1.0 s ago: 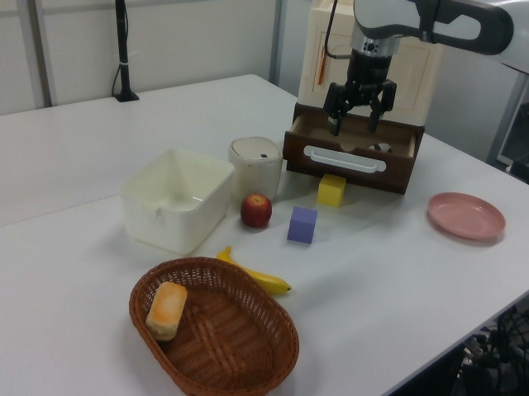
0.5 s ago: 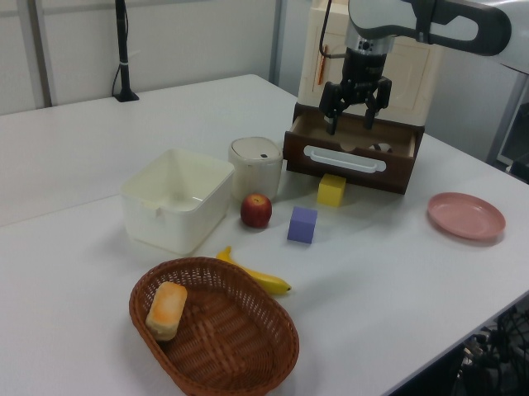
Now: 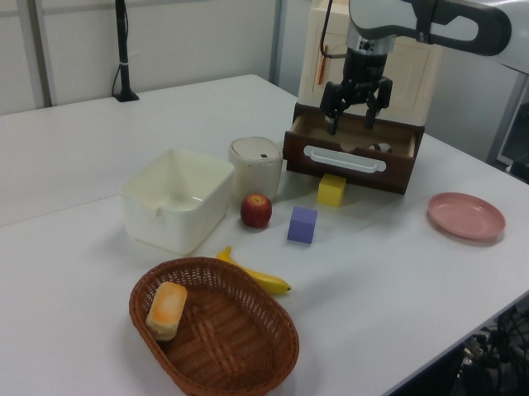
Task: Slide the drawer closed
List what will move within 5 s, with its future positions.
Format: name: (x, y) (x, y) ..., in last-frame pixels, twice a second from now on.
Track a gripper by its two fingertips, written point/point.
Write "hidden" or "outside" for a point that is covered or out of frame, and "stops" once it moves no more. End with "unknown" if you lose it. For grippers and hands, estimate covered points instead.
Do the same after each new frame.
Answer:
brown drawer with white handle: (350, 148) (350, 148) (350, 148) (350, 148) (350, 148) (351, 148) (352, 147) (353, 144) (355, 142) (355, 139) (356, 136)
gripper: (367, 128)/(332, 133) (361, 134)/(336, 139) (345, 148)/(344, 148) (334, 159)/(334, 159) (337, 165)/(336, 165) (335, 171)/(335, 171) (343, 163)/(343, 163) (348, 161)/(347, 161) (351, 156)/(350, 156) (360, 151)/(359, 151) (366, 148)/(366, 148)

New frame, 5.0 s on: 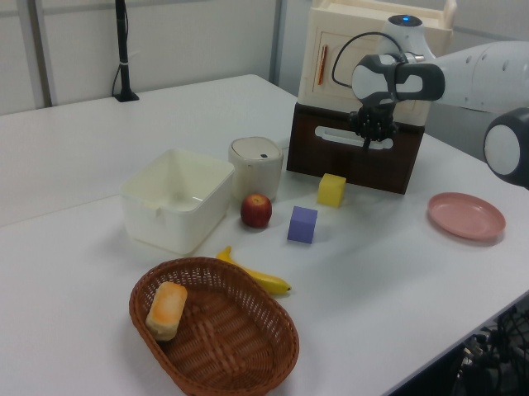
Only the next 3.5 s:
gripper: (367, 148)/(366, 148) (371, 146)/(370, 146) (376, 147)/(376, 147) (373, 147)/(373, 147) (324, 154)/(323, 154) (304, 140)/(304, 140) (337, 124)/(332, 125) (361, 124)/(330, 128)

